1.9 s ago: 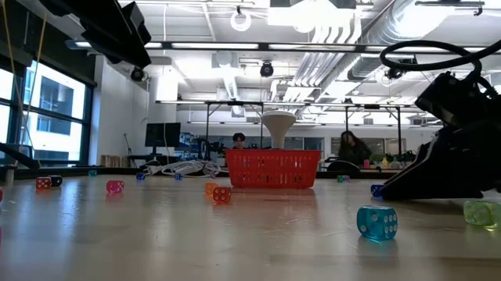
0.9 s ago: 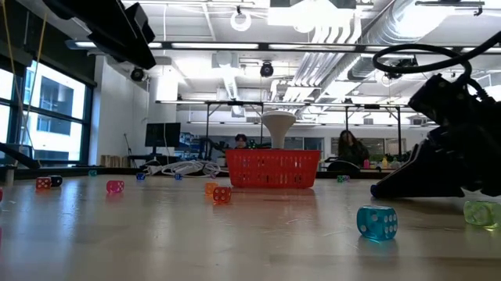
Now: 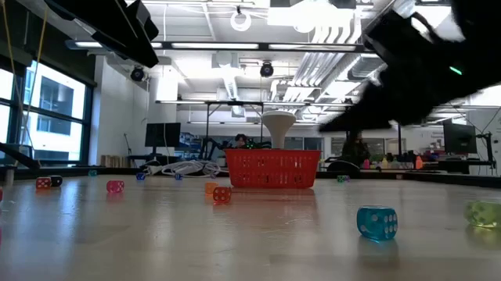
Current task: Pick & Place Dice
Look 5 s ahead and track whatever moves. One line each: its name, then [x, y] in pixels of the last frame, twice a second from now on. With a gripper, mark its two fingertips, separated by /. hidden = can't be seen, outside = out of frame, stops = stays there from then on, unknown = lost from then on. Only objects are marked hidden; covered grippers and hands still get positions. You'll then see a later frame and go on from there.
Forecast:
robot's left gripper: [153, 63]/[133, 43] [152, 66]/[133, 47] [175, 79]/[164, 65] [174, 75]/[163, 60] [179, 71]/[169, 54] stops
robot's right gripper: [318, 129]/[318, 129] [274, 122]/[277, 122] [269, 127]/[283, 126] [324, 38]/[323, 52] outside outside outside outside outside outside outside

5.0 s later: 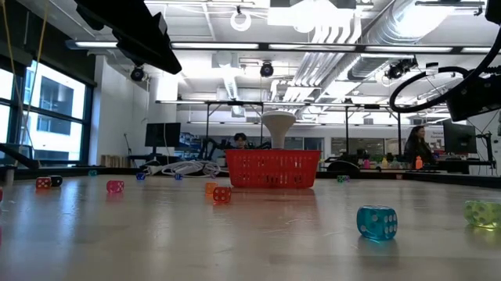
black die: hidden hidden hidden hidden hidden hidden [238, 172] [204, 180] [190, 183] stops
robot's left gripper: [177, 70]/[166, 53] [177, 70]/[166, 53] [178, 69]/[167, 51] [172, 79]/[161, 63] [172, 80]/[160, 65] [259, 92]/[258, 95] [269, 110]/[270, 113] [198, 101]/[189, 99] [183, 160]/[181, 163] [192, 173]/[187, 176] [190, 185]/[185, 188]
robot's right gripper: outside outside [333, 102]/[332, 103] [270, 131]/[273, 134] [275, 139]/[283, 141] [268, 123]/[273, 125] [265, 117]/[272, 119] [264, 94]/[268, 99] [276, 33]/[272, 52] [278, 35]/[273, 53] [278, 37]/[273, 55]

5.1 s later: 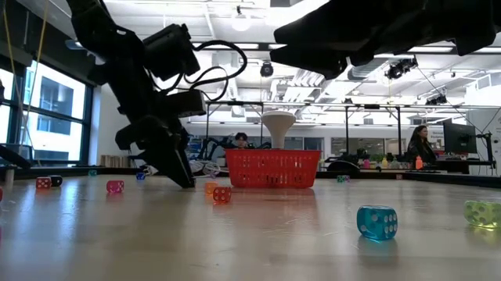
black die: [190, 183] [190, 183] [218, 133] hidden hidden hidden hidden hidden hidden hidden hidden
orange die: [211, 189] [211, 189] [211, 189] [211, 189] [211, 189] [211, 189] [211, 189] [238, 190] [256, 191] stops
robot's left gripper: [188, 186]/[184, 189] [185, 188]/[184, 189] [218, 134]/[218, 133] [241, 128]/[243, 128] [240, 130]/[244, 129] [185, 117]/[176, 108] [181, 167]/[167, 167] [205, 196]/[193, 202] [221, 184]/[210, 189] [196, 197]/[178, 194] [216, 190]/[197, 192]
robot's right gripper: [278, 37]/[273, 55] [284, 27]/[274, 51] [297, 12]/[282, 40] [297, 13]/[282, 41] [297, 17]/[282, 44] [299, 24]/[283, 50] [297, 16]/[282, 44] [298, 20]/[283, 48] stops

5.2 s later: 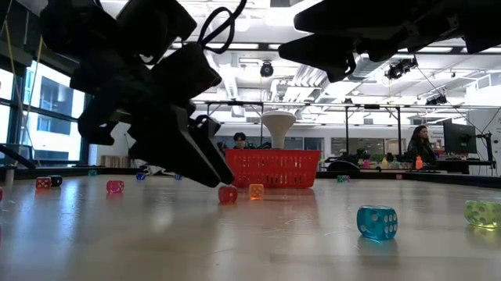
red die: [228, 194] [227, 195] [226, 195] [225, 195] [225, 195] [232, 175] [249, 133] hidden hidden hidden hidden
robot's left gripper: [227, 182]/[213, 185] [228, 187]/[210, 191] [232, 195]/[212, 197] [232, 199]/[216, 199] [229, 199]/[219, 198] [229, 198]/[222, 197] [261, 113]/[258, 113] [260, 121]/[261, 120] [260, 121]/[262, 118] [240, 100]/[236, 88] [195, 100]/[191, 84]
robot's right gripper: [298, 22]/[283, 49] [297, 21]/[282, 48] [297, 20]/[282, 48] [297, 21]/[283, 50] [297, 21]/[283, 50] [298, 21]/[283, 50] [299, 26]/[284, 53] [290, 38]/[281, 59] [253, 85]/[261, 97] outside/[274, 25] [344, 95]/[331, 100]

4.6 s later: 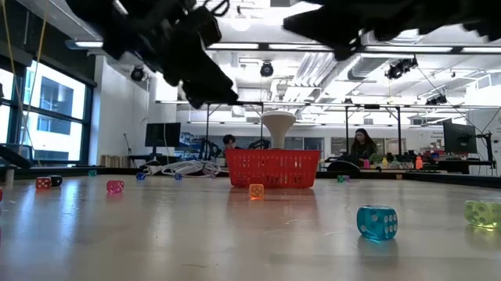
robot's left gripper: [234, 98]/[229, 85] [192, 100]/[190, 83] [185, 101]/[183, 82] [188, 102]/[187, 85] [190, 103]/[191, 87] [189, 104]/[188, 88] [188, 104]/[187, 88] [187, 104]/[187, 89] [187, 105]/[185, 90] [187, 105]/[185, 90] [184, 107]/[183, 93]
robot's right gripper: outside/[286, 22] [341, 119]/[334, 121] [309, 188]/[302, 179] [288, 215]/[281, 205] [268, 208]/[259, 199] [254, 223]/[250, 214] [264, 228]/[264, 222] [271, 231]/[271, 225] [272, 231]/[271, 227] [274, 221]/[273, 219] [276, 126]/[276, 126]

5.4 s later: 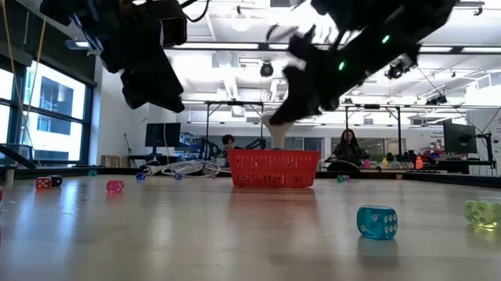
robot's left gripper: [180, 109]/[179, 94] [176, 113]/[175, 99] [179, 111]/[177, 98] [253, 93]/[258, 89] [172, 99]/[163, 94] [112, 148]/[96, 151] [110, 169]/[99, 175] [103, 183]/[90, 188] [118, 191]/[108, 196] [99, 207]/[86, 213] [88, 212]/[82, 215]
robot's right gripper: [273, 124]/[274, 124] [267, 133]/[277, 136] [267, 135]/[279, 137] [259, 122]/[272, 128] [256, 79]/[261, 97] outside/[270, 4] outside outside outside outside outside

